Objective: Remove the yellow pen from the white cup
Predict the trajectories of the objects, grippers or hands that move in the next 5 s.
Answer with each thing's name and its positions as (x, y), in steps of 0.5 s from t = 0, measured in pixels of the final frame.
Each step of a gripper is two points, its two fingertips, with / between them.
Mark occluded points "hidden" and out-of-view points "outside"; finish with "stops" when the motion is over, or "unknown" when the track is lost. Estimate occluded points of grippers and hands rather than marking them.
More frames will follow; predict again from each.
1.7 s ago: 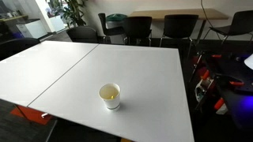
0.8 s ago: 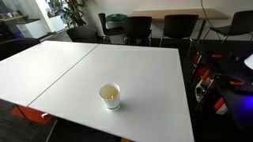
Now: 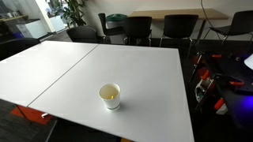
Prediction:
gripper: outside outside (143, 13)/(168, 8) (140, 22)/(165, 18) (128, 26)/(152, 25) (114, 45)/(142, 45) (104, 54)/(130, 54) (104, 66)/(127, 65) (103, 69)/(126, 67) (105, 73)/(128, 70) (104, 78)/(124, 76)

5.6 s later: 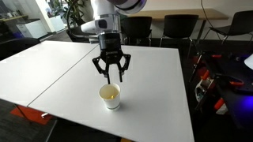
yellow pen: (113, 101) (113, 101) (113, 101) (113, 101) (113, 101) (113, 101) (113, 101) (114, 101) (114, 101) (111, 100) (108, 93)
gripper: (109, 83)/(120, 82) (105, 90)/(116, 88) (101, 92)/(111, 90) (100, 93)/(109, 91) (102, 94)/(111, 93) (104, 95)/(113, 94) (107, 98)/(115, 96) (109, 100)/(118, 98) (113, 101)/(115, 100) (110, 100)/(112, 99) (107, 93)/(109, 93)

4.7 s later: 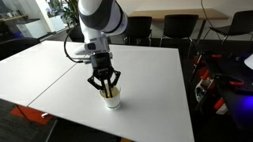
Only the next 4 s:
yellow pen: (109, 99) (107, 90) (104, 83) (104, 70) (99, 55) (107, 47) (118, 47) (124, 57) (125, 72)
gripper: (108, 98)/(111, 97) (106, 91)/(109, 91) (103, 84)/(106, 84) (102, 72)/(106, 72) (95, 54)/(99, 55) (104, 46)/(106, 47) (116, 47)/(117, 47) (121, 54)/(122, 54) (119, 54)/(124, 58)

